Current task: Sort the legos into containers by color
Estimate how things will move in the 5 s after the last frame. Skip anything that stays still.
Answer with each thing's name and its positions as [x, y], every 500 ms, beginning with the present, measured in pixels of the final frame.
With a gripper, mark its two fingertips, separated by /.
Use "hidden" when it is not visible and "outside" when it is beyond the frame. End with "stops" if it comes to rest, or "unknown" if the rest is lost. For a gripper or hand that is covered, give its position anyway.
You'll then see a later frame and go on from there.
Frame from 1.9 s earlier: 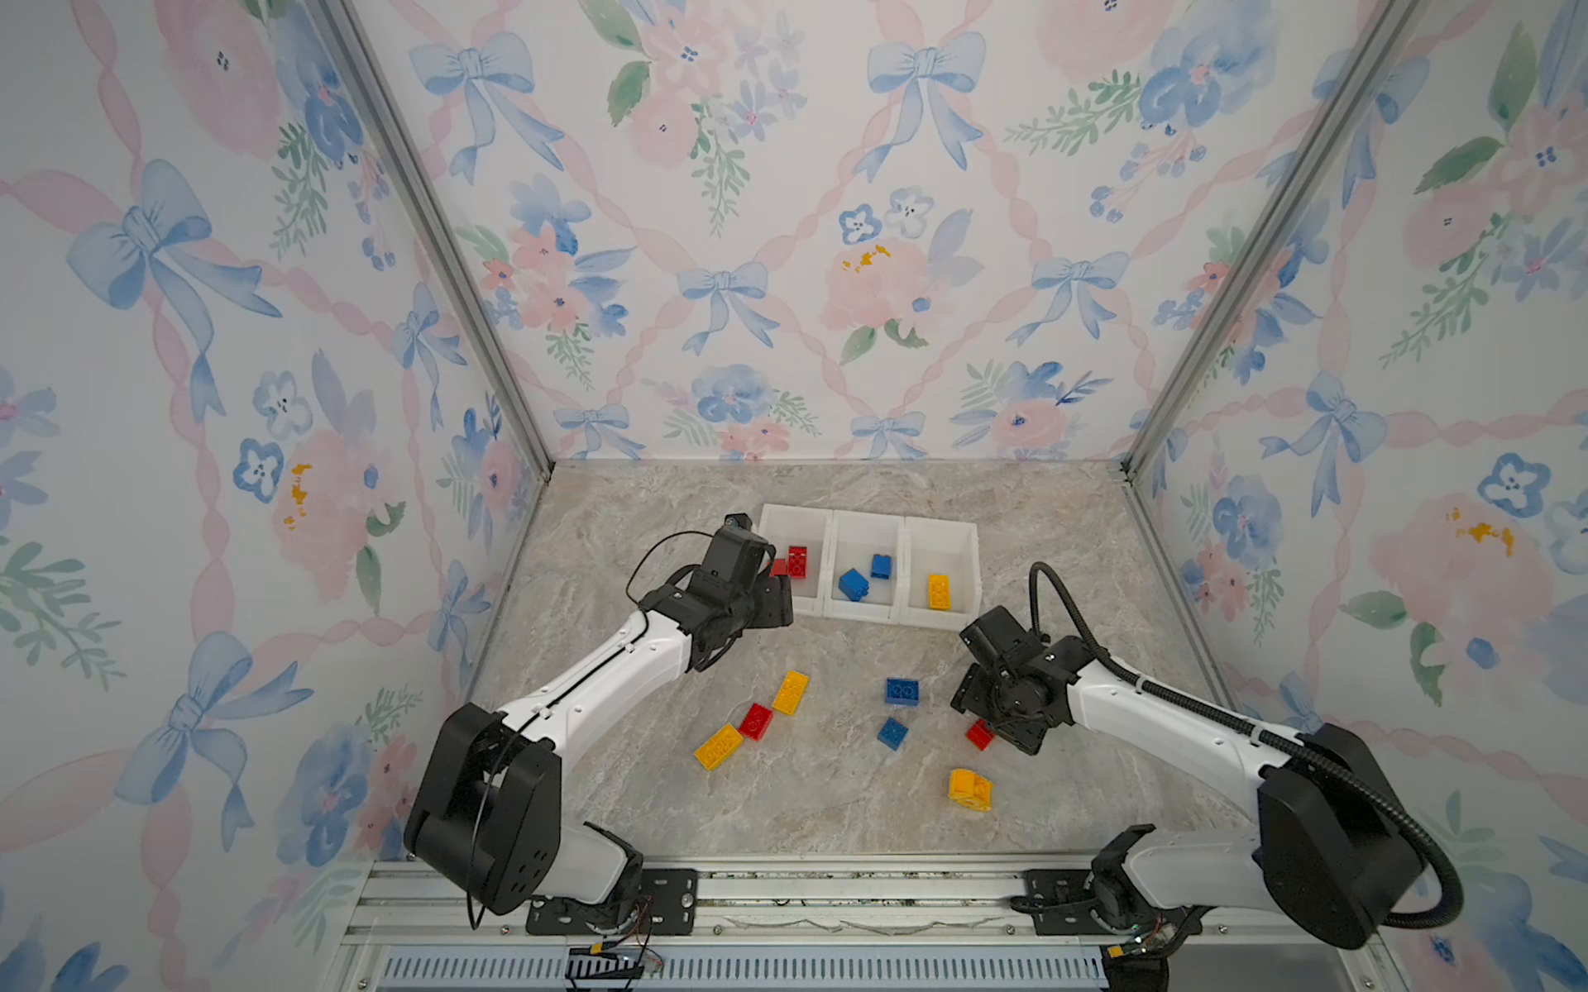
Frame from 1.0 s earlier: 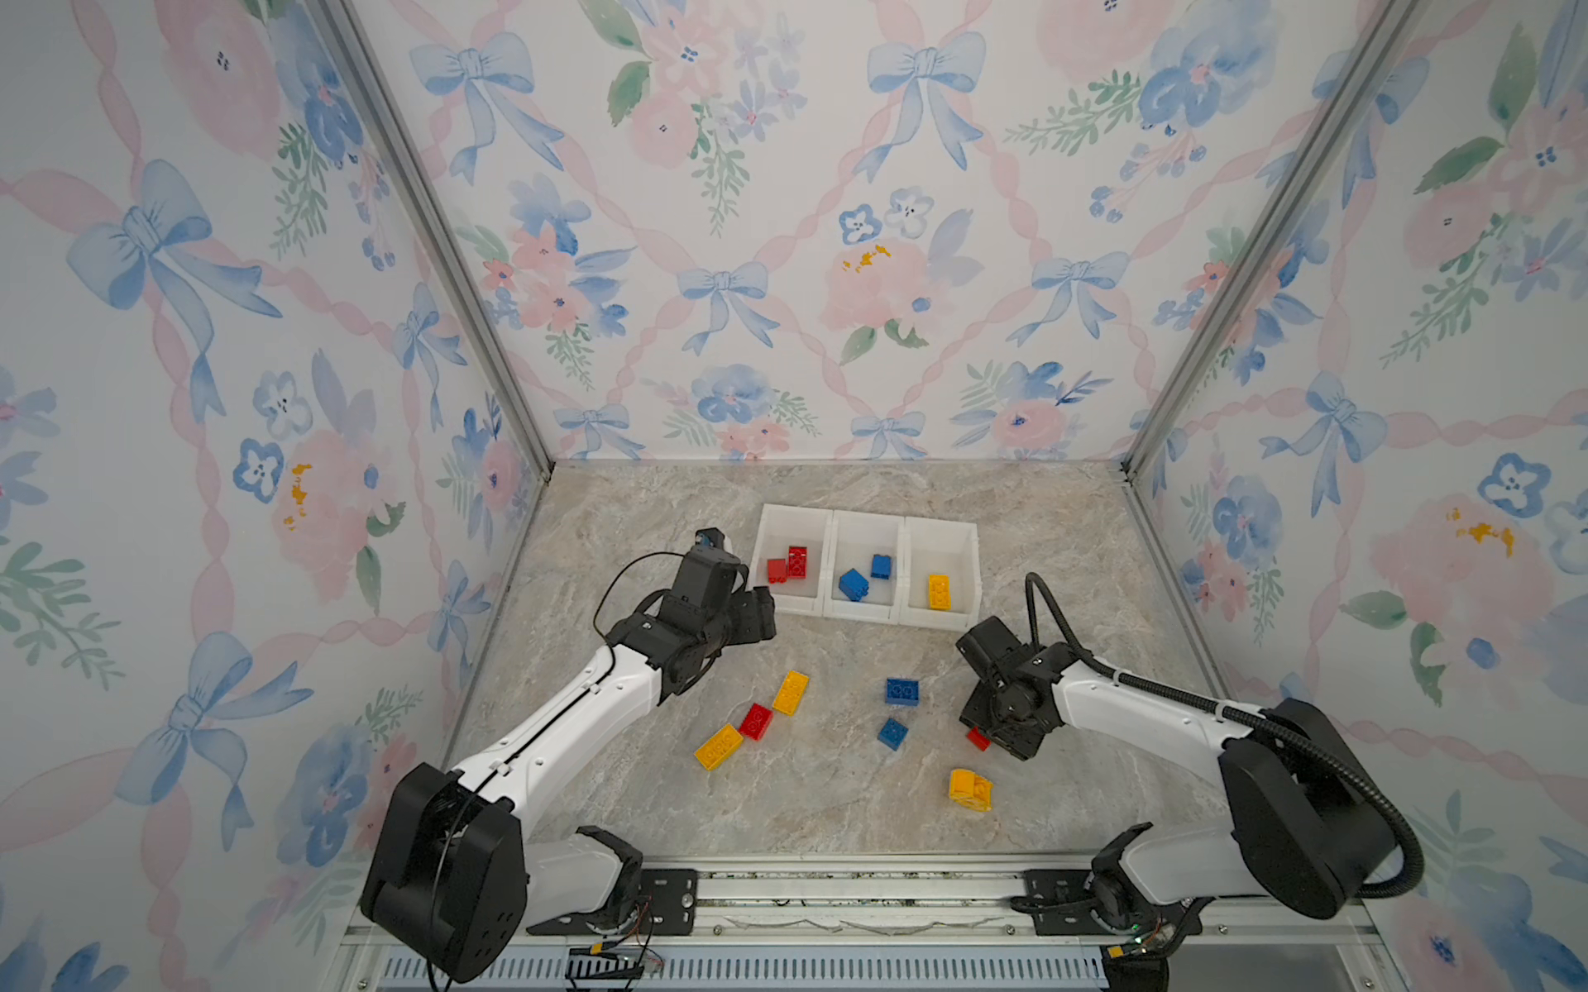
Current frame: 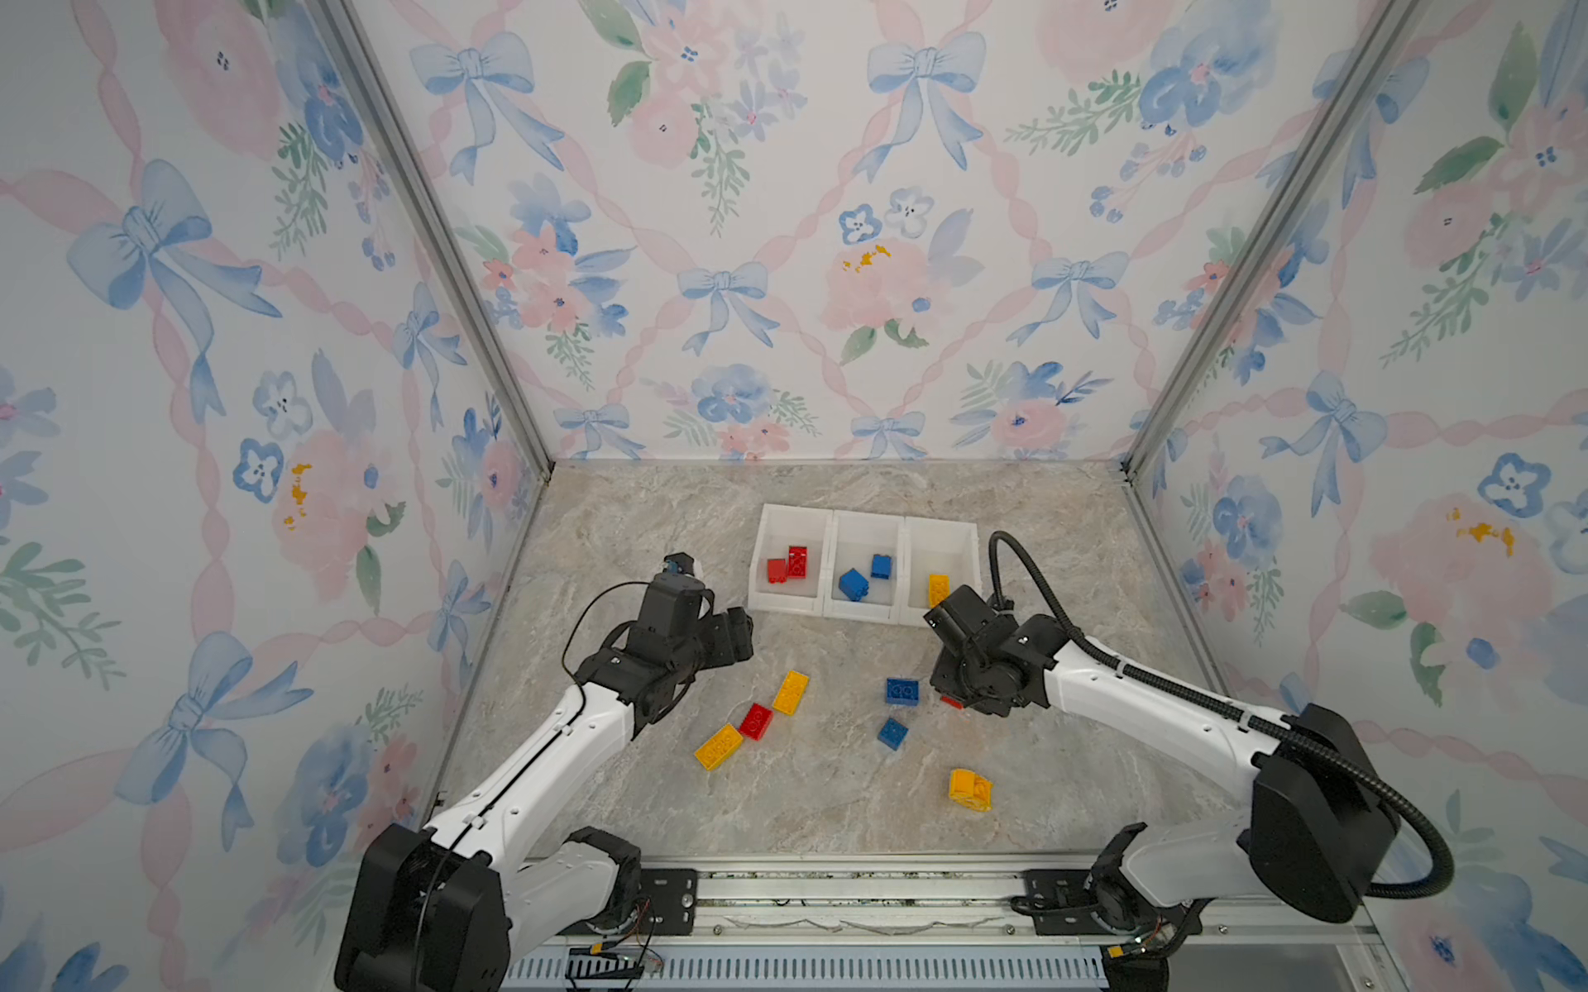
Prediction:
small red lego brick: [953, 694] hidden hidden hidden [789, 570] stops
robot's left gripper: [699, 635]/[750, 624] [695, 655]/[747, 643] [693, 658]/[745, 645] [692, 661]/[744, 647] stops
robot's right gripper: [945, 679]/[965, 688] [880, 620]/[900, 624] [820, 585]/[839, 586] [785, 559]/[803, 559] [770, 546]/[789, 547] [764, 547]/[793, 549] [782, 563]/[818, 565] [819, 611]/[861, 612] [855, 650]/[902, 653] [878, 685]/[924, 688] [881, 693]/[920, 695]

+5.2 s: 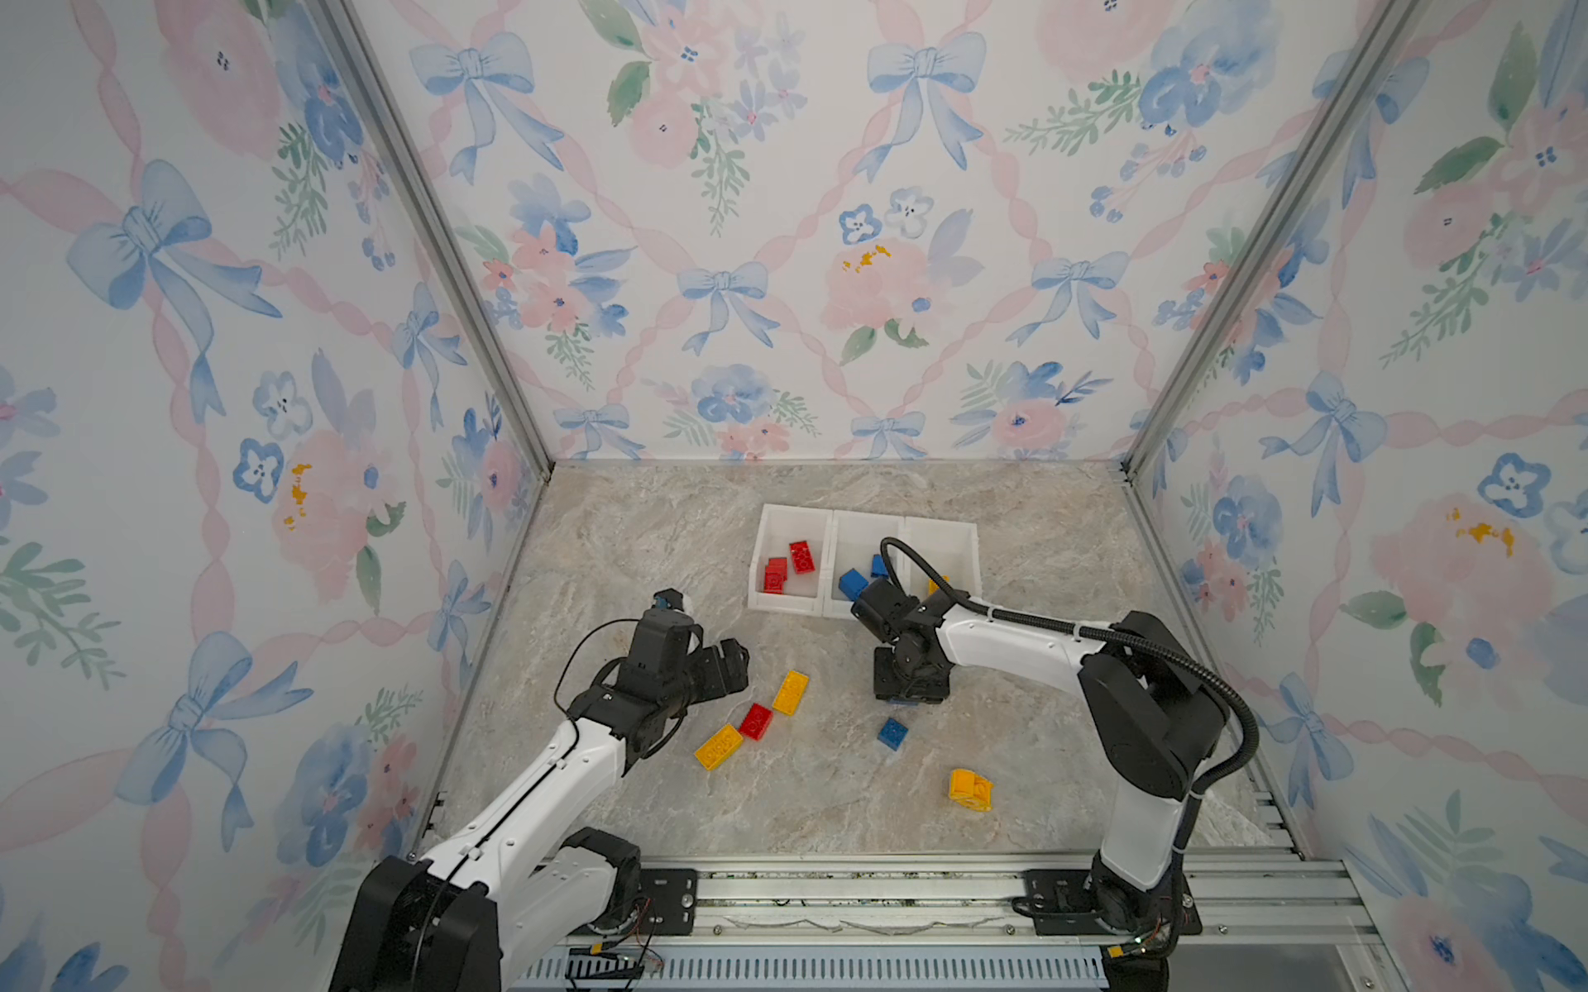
robot's left gripper: [693, 672]/[746, 656] [693, 672]/[746, 656] [692, 671]/[745, 655] [692, 671]/[745, 655] [691, 671]/[745, 655] [691, 670]/[744, 654] [690, 671]/[744, 653] [695, 672]/[748, 656] [716, 672]/[769, 663] [738, 671]/[787, 668] [766, 668]/[810, 672]
robot's right gripper: [886, 694]/[915, 695] [876, 672]/[906, 674] [855, 604]/[885, 604] [850, 565]/[878, 565] [851, 548]/[878, 549] [841, 551]/[871, 551] [842, 556]/[875, 556] [855, 556]/[894, 558] [865, 600]/[912, 605] [878, 641]/[928, 647] [900, 658]/[951, 665]

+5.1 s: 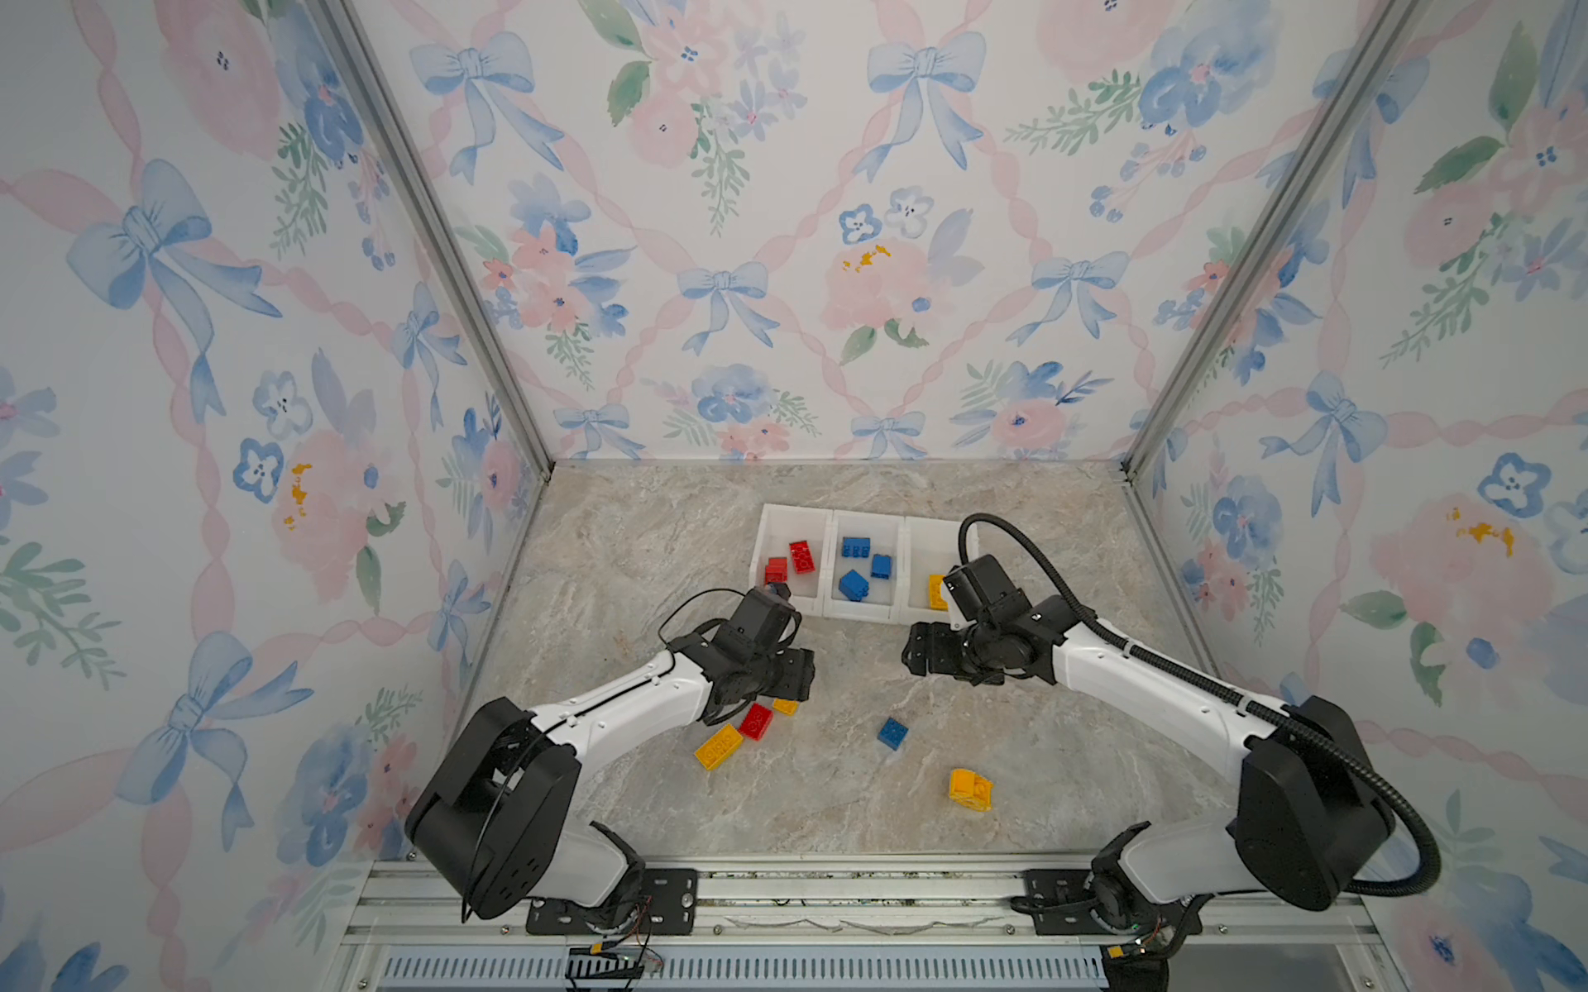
long yellow lego brick: [789, 692] [789, 692] hidden hidden hidden hidden hidden hidden [945, 595] hidden [943, 593]
robot's left gripper: [770, 670]/[813, 675] [777, 682]/[815, 690] [782, 691]/[809, 698] [812, 668]/[828, 673] [884, 611]/[901, 616] [938, 580]/[954, 585] [940, 573]/[956, 576] [929, 568]/[954, 573] [928, 567]/[961, 573] [921, 583]/[957, 589] [903, 602]/[940, 609]
robot's right gripper: [904, 658]/[954, 665] [912, 659]/[963, 668] [925, 660]/[976, 670] [944, 672]/[995, 686] [961, 671]/[1012, 690] [969, 674]/[1020, 696] [980, 680]/[1033, 702] [985, 681]/[1039, 704] [986, 680]/[1039, 704] [985, 685]/[1040, 707] [957, 727]/[1015, 729]

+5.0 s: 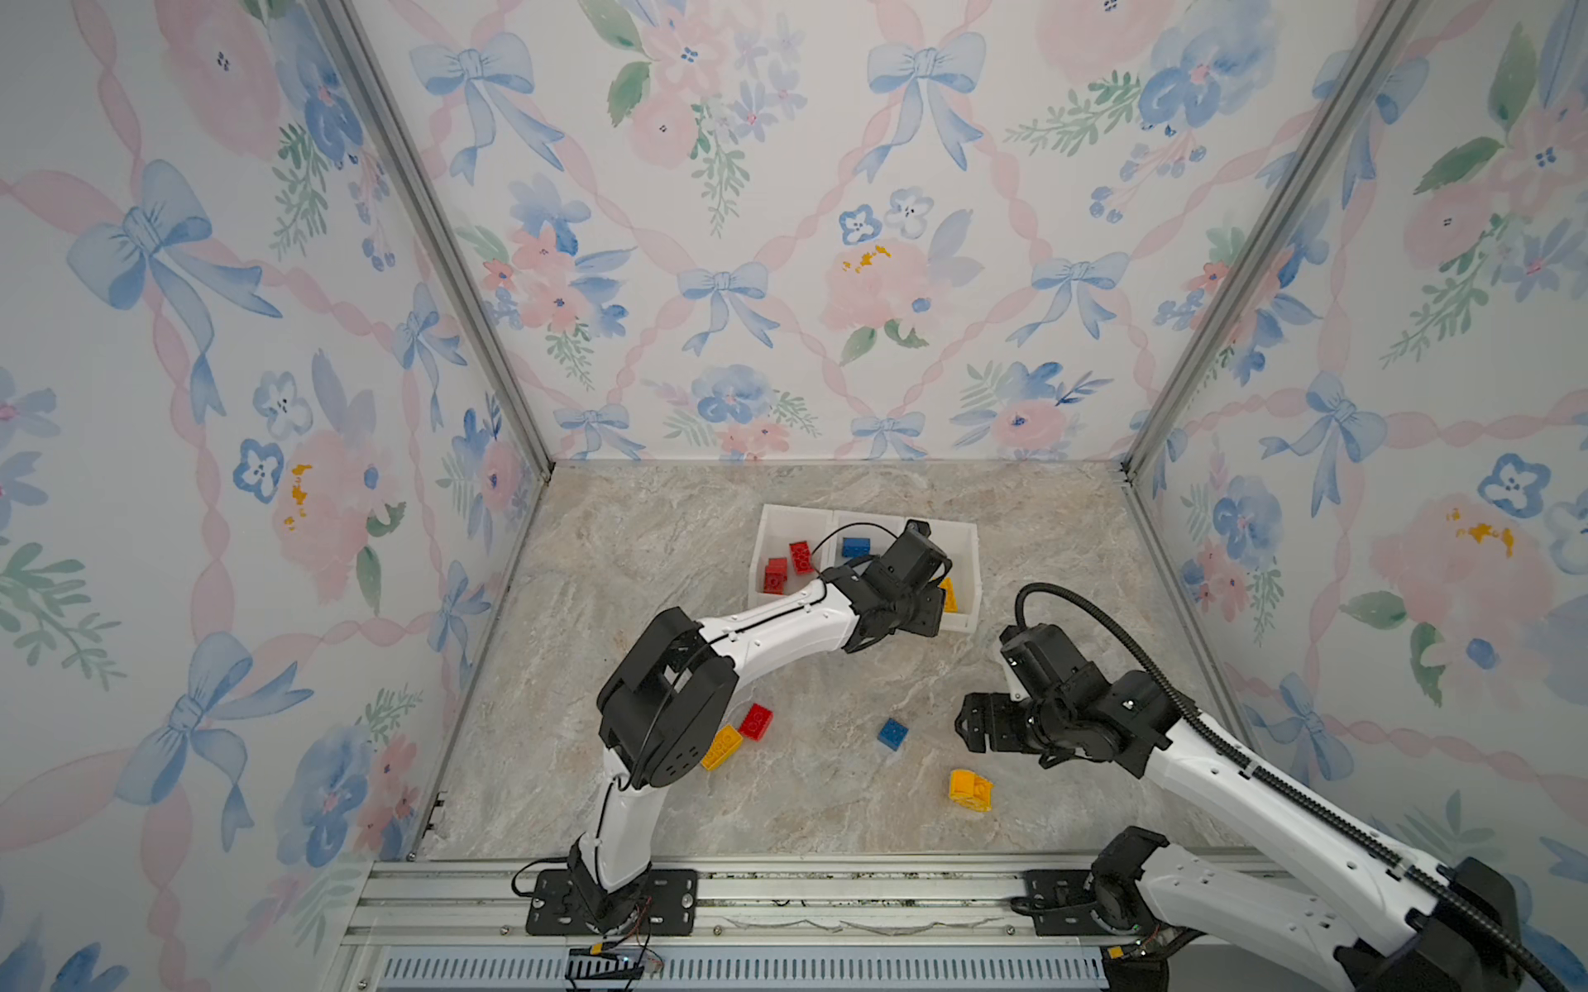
chunky yellow lego brick: [970, 789] [970, 789] [970, 789] [970, 789] hidden hidden hidden hidden hidden [973, 622] [952, 587]
robot's left gripper: [903, 602]/[940, 609] [874, 620]/[913, 629] [837, 627]/[878, 635] [807, 636]/[848, 641] [805, 634]/[847, 639] [797, 634]/[839, 637] [787, 635]/[830, 638] [779, 633]/[822, 635] [770, 636]/[814, 637] [760, 651]/[805, 651] [750, 659]/[797, 657]
robot's right gripper: [957, 727]/[1015, 729] [937, 775]/[996, 754] [929, 799]/[984, 761] [934, 805]/[983, 768] [936, 807]/[980, 774] [948, 804]/[979, 782] [945, 793]/[967, 777] [940, 788]/[957, 775] [944, 740]/[964, 731] [965, 647]/[985, 644] [937, 574]/[955, 572]

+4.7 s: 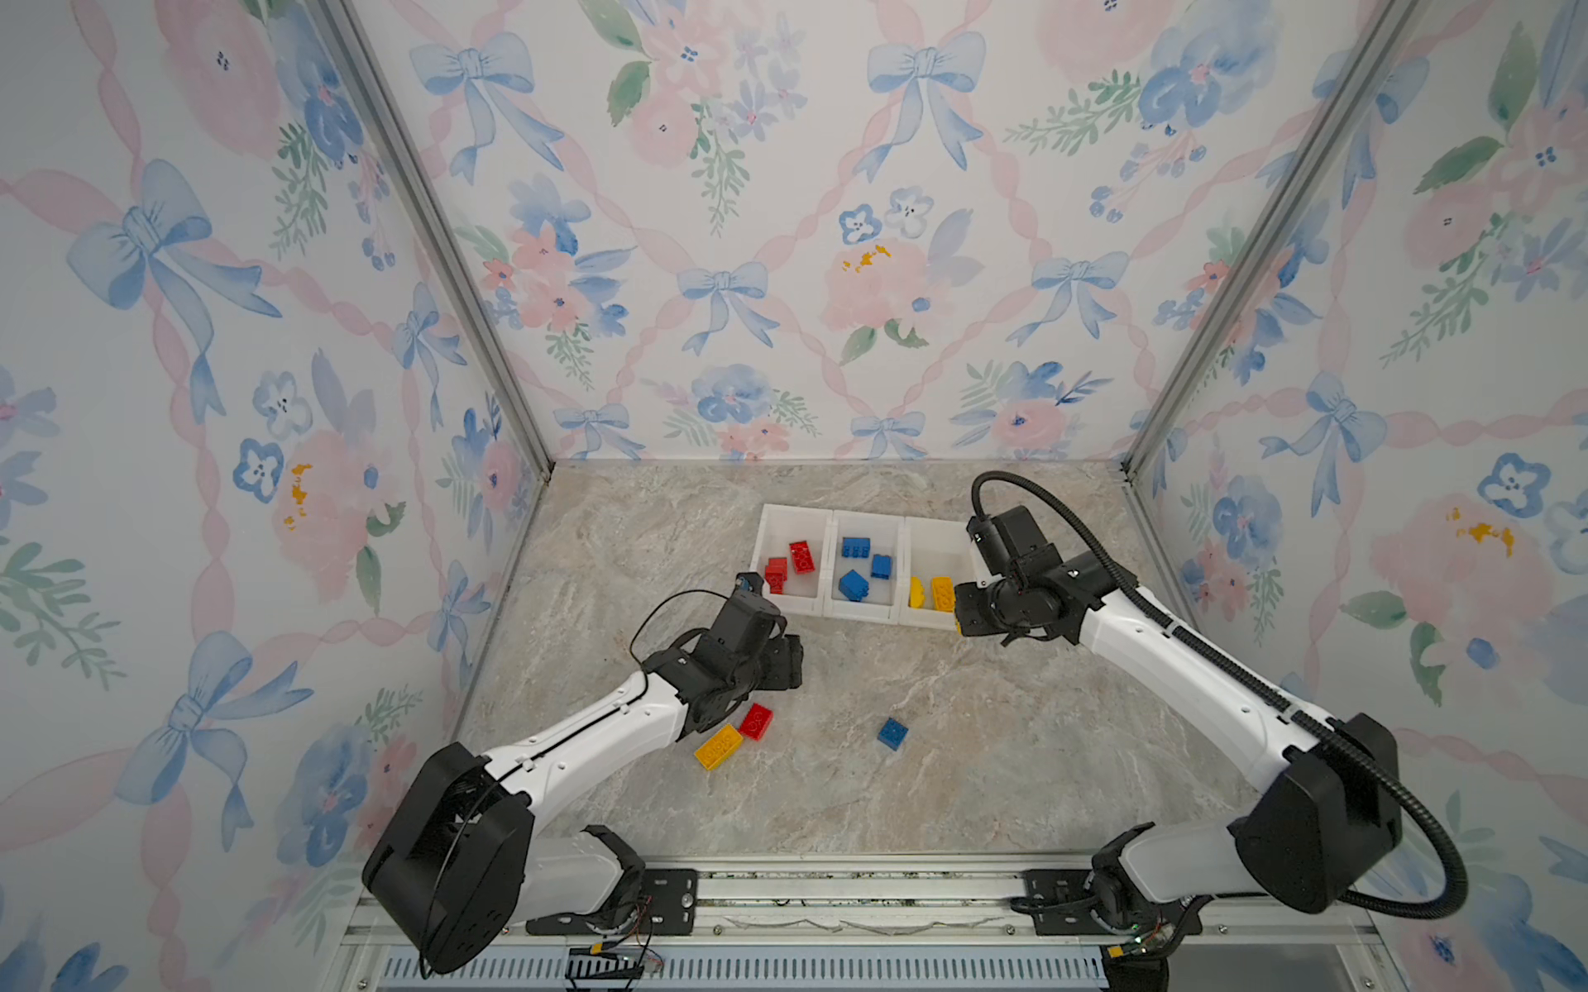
chunky yellow lego brick: [973, 622] [940, 567] [932, 552] [938, 559] hidden [943, 563] stops
robot's left gripper: [755, 655]/[801, 653] [746, 661]/[793, 658] [736, 664]/[785, 659] [734, 664]/[783, 658] [735, 667]/[784, 662] [734, 677]/[783, 673] [729, 688]/[777, 687] [733, 706]/[775, 708] [743, 718]/[779, 723] stops
robot's right gripper: [960, 612]/[980, 610] [924, 562]/[942, 560] [917, 543]/[934, 541] [915, 551]/[941, 548] [917, 563]/[956, 560] [903, 590]/[958, 584] [911, 644]/[970, 638] [923, 659]/[984, 655] stops

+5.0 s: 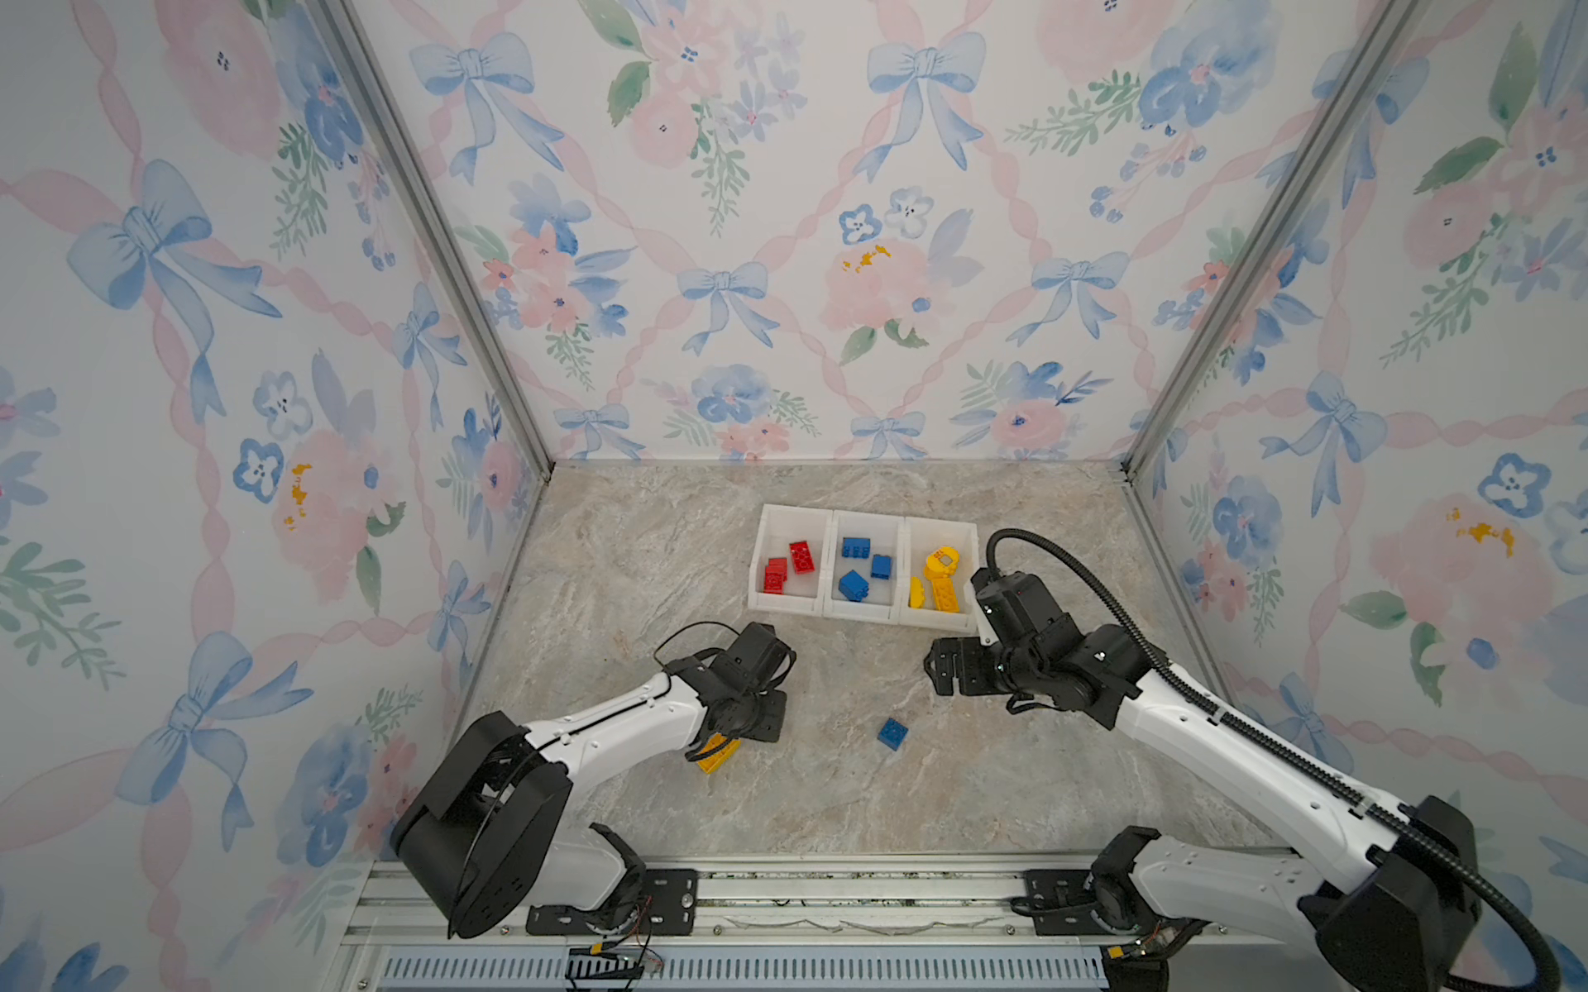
robot's left gripper: [756, 717]/[773, 720] [776, 645]/[793, 645] [797, 591]/[813, 591] [801, 574]/[816, 575] [795, 576]/[818, 577] [789, 573]/[819, 574] [779, 573]/[812, 573] [757, 604]/[797, 603] [731, 634]/[775, 629] [719, 649]/[764, 643] [714, 654]/[759, 647]
robot's right gripper: [925, 665]/[986, 663] [925, 665]/[986, 663] [927, 663]/[988, 661] [936, 657]/[997, 656] [939, 655]/[1000, 656] [936, 656]/[997, 657] [925, 667]/[986, 664] [896, 710]/[954, 692] [872, 739]/[922, 709] [876, 746]/[910, 721] [879, 748]/[906, 728]

